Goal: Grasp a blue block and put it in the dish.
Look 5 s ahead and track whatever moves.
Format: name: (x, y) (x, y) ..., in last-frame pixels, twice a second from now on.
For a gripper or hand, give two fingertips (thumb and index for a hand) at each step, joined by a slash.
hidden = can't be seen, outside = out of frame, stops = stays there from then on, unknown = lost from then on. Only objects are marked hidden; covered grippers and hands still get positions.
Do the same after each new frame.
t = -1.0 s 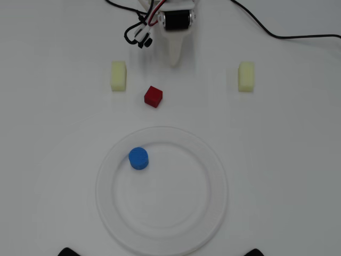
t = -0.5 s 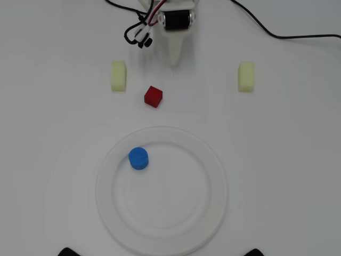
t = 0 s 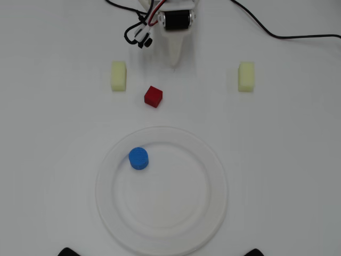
blue cylindrical block: (139, 158) (139, 156) (139, 153) (201, 94) stops
human hand: outside outside (148, 151)/(132, 169) (208, 94)/(193, 113) outside outside outside outside outside outside outside
gripper: (175, 58)/(175, 58) (184, 59)/(187, 62) (184, 59)/(186, 61) (184, 59)/(186, 61) (184, 59)/(186, 61) (206, 49)/(206, 49) (184, 58)/(184, 58) (185, 57)/(197, 74) (204, 67)/(229, 96) (197, 79)/(218, 108) (194, 82)/(209, 104)

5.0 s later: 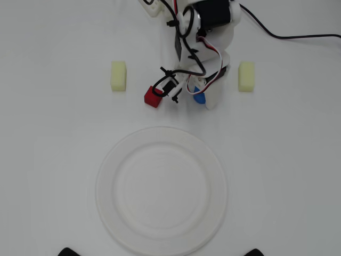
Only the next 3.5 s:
blue cylindrical block: (202, 92) (198, 92) (161, 119) (156, 153) (159, 157) stops
gripper: (194, 82)/(209, 104) (195, 85)/(199, 91) (161, 120)/(164, 125) (155, 148)/(157, 154) (158, 147)/(163, 164) (149, 119)/(155, 142) (161, 51)/(170, 64) (165, 62)/(173, 80)

